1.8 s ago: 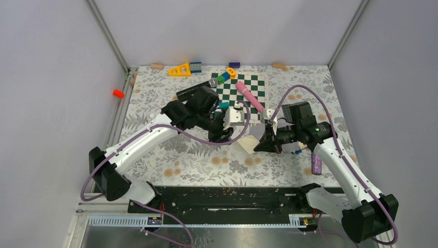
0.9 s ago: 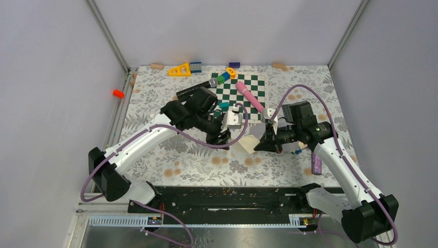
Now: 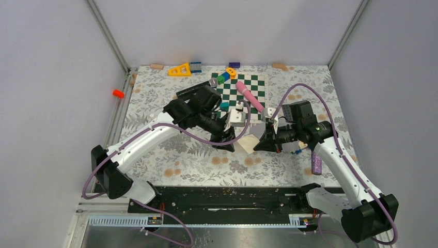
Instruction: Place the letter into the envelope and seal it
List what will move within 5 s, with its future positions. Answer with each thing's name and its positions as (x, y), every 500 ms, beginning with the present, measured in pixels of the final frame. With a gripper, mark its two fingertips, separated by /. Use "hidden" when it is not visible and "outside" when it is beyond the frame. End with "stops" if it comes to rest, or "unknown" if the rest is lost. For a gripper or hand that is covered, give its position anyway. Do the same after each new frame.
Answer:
robot's left gripper: (236, 143)/(235, 151) (237, 148)/(237, 148) (238, 145)/(238, 145) (241, 140)/(241, 140) (243, 138)/(243, 138) (243, 142)/(243, 143) (242, 138)/(243, 145) (234, 125)/(236, 142) (239, 134)/(240, 145) (240, 142)/(240, 146) (241, 145)/(241, 145)
robot's right gripper: (254, 148)/(254, 148) (254, 147)/(254, 147) (257, 151)/(260, 131) (257, 146)/(263, 125) (247, 148)/(251, 128) (245, 145)/(248, 132) (246, 144)/(246, 144) (245, 147)/(245, 147) (246, 151)/(246, 151) (246, 151)/(246, 151) (246, 149)/(246, 145)

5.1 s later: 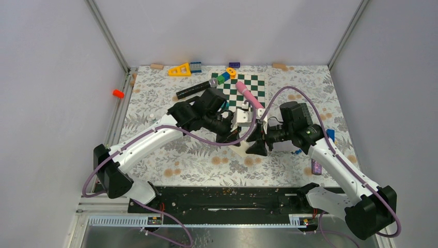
cream folded letter: (242, 147) (245, 146) (247, 146) (245, 145) (243, 142) (243, 141) (244, 141) (243, 143) (244, 142) (243, 141) (245, 139)
robot's left gripper: (241, 145)/(241, 145) (242, 139)/(242, 139) (242, 134)/(244, 147) (247, 141)/(247, 141) (245, 137)/(245, 137) (242, 130)/(244, 143) (250, 132)/(251, 144) (251, 141)/(251, 141) (249, 137)/(249, 144) (241, 133)/(242, 138) (239, 134)/(239, 134)
robot's right gripper: (246, 152)/(246, 141) (246, 147)/(246, 145) (246, 145)/(246, 145) (246, 144)/(246, 144) (249, 145)/(250, 135) (250, 141)/(250, 141) stops

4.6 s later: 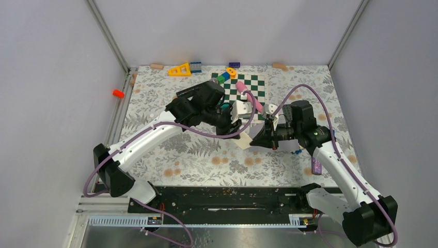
cream folded letter: (243, 140) (245, 138) (245, 139) (244, 138) (244, 138) (244, 130) (243, 120) (235, 98) (234, 96) stops
robot's left gripper: (240, 132)/(240, 137) (239, 134)/(239, 135) (239, 137)/(239, 137) (238, 137)/(238, 137) (238, 136)/(238, 136) (238, 127)/(238, 127) (239, 121)/(239, 121) (230, 101)/(230, 101) (228, 97)/(228, 97) stops
robot's right gripper: (250, 143)/(250, 143) (250, 144)/(251, 136) (249, 136)/(249, 136) (250, 145)/(251, 137) (250, 149)/(252, 134) (249, 136)/(254, 122) (249, 121)/(253, 113) (250, 107)/(254, 103) (247, 104)/(251, 102) (243, 104)/(245, 101) (241, 102)/(243, 100)

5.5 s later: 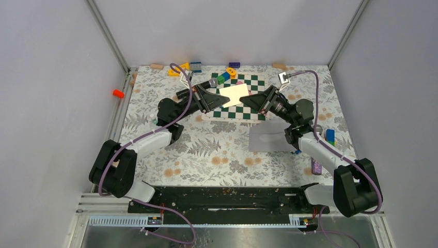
cream folded letter: (234, 95) (234, 102) (237, 127) (240, 134) (241, 133) (242, 121) (242, 117) (242, 116) (242, 116) (284, 101) (298, 107)
robot's left gripper: (229, 98)/(229, 98) (226, 96)/(226, 98) (230, 104)/(232, 114) (237, 119)/(238, 128) (240, 129)/(240, 129) (237, 114)/(237, 114) (237, 112)/(237, 112) (238, 112)/(238, 112) (237, 111)/(237, 114) (233, 124)/(240, 125) (246, 152)/(255, 150)
robot's right gripper: (240, 98)/(240, 97) (240, 103)/(240, 103) (245, 126)/(245, 126) (247, 133)/(247, 133) (247, 133)/(247, 133) (247, 134)/(250, 121) (244, 118)/(246, 112) (245, 117)/(245, 112) (244, 117)/(244, 117) (286, 98)/(286, 98) (301, 114)/(301, 114)

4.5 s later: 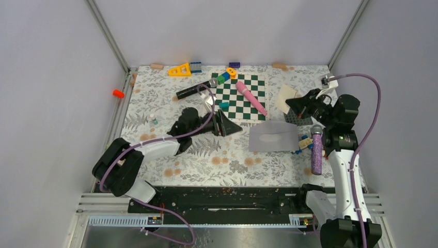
cream folded letter: (287, 99) (299, 107) (309, 115) (310, 115) (311, 116) (310, 115) (301, 112) (293, 109) (288, 113) (284, 120) (279, 125)
pink toy microphone: (251, 98) (251, 98) (251, 98) (251, 98) (251, 98) (251, 98) (251, 98) (251, 98) (251, 98) (255, 95) (262, 91)
robot's left gripper: (235, 127)/(242, 128) (246, 152)/(256, 150) (255, 159)/(264, 155) (243, 126)/(258, 136) (234, 122)/(247, 137) (243, 124)/(254, 143) (253, 143)/(260, 162) (255, 141)/(262, 158) (248, 131)/(257, 147) (240, 122)/(250, 136) (235, 119)/(247, 132)
robot's right gripper: (287, 100)/(287, 100) (301, 114)/(301, 114) (309, 119)/(309, 119) (312, 118)/(312, 118) (314, 119)/(314, 119) (315, 120)/(315, 120) (314, 112)/(314, 112) (295, 101)/(295, 101) (290, 114)/(290, 114) (286, 120)/(286, 120) (280, 124)/(280, 124)

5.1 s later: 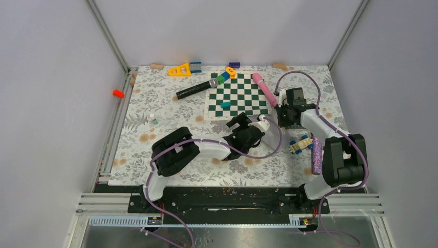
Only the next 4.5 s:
grey envelope: (266, 134) (266, 134) (266, 135) (267, 135) (267, 135) (267, 137) (266, 138) (266, 140) (266, 139) (262, 142)
robot's left gripper: (234, 117)/(246, 129) (229, 114)/(244, 124) (232, 118)/(248, 127) (237, 132)/(253, 138) (247, 136)/(262, 137) (248, 137)/(260, 134) (248, 139)/(259, 133) (248, 137)/(257, 130) (252, 135)/(254, 133) (248, 137)/(248, 136)
robot's right gripper: (279, 124)/(279, 124) (277, 126)/(277, 126) (274, 127)/(274, 127) (274, 126)/(274, 126) stops

